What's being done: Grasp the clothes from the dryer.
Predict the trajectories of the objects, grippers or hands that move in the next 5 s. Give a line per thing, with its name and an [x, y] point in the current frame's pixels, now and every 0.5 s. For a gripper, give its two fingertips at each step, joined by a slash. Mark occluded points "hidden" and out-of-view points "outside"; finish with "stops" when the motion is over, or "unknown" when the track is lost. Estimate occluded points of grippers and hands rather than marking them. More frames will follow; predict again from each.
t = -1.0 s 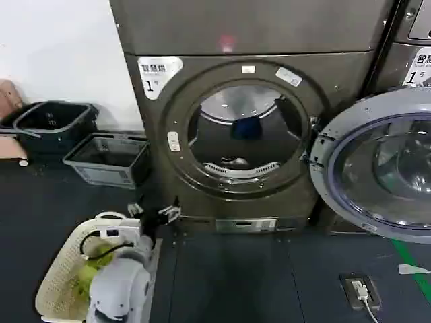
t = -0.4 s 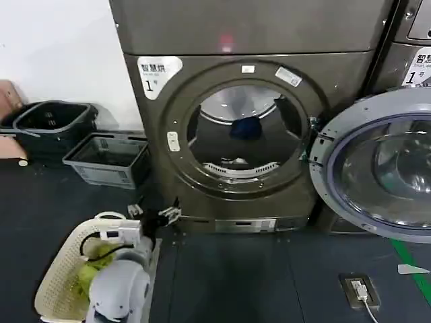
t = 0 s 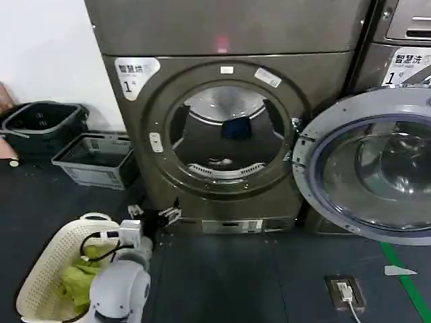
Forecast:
dark grey garment: [220, 164] [209, 164] [199, 164] [190, 165] [183, 167] [181, 175] [180, 185] [178, 198] [175, 212] [175, 227] [174, 233]

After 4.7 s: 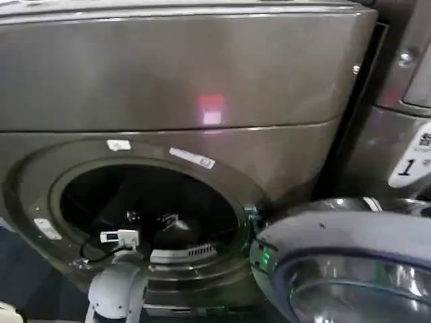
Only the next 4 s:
dark grey garment: [174, 233] [174, 233] [174, 233] [174, 233] [174, 233] [176, 233] [179, 233] [186, 226] [195, 217]
black two-finger gripper: [142, 199]/[174, 201] [142, 193]/[172, 204] [143, 186]/[169, 206] [163, 189]/[165, 214] [166, 204]/[161, 227] [165, 215]/[162, 231] [166, 219]/[164, 227] [182, 207]/[183, 213] [204, 190]/[207, 194]

